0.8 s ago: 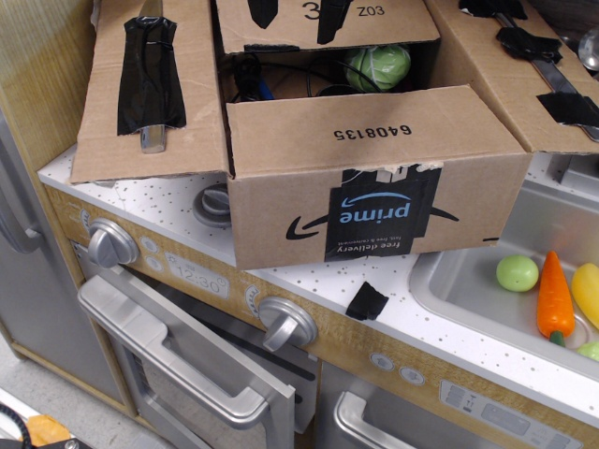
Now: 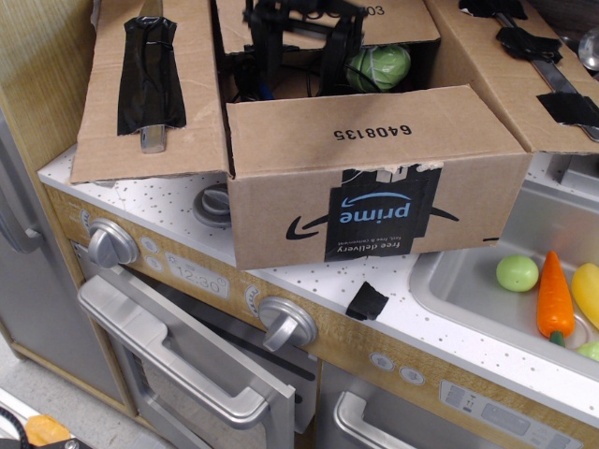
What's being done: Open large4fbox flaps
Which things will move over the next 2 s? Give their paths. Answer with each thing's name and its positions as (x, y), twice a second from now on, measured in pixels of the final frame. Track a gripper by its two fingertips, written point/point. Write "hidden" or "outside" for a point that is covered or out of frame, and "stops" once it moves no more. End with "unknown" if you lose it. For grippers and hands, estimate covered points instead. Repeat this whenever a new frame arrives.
cardboard box flap printed 6408135: (365, 130) (367, 119) (370, 107) (375, 99) (393, 103)
black robot gripper: (270, 88)/(327, 95) (276, 96)/(338, 100) (282, 104)/(349, 104) (288, 110)/(361, 107) (289, 110)/(376, 107)

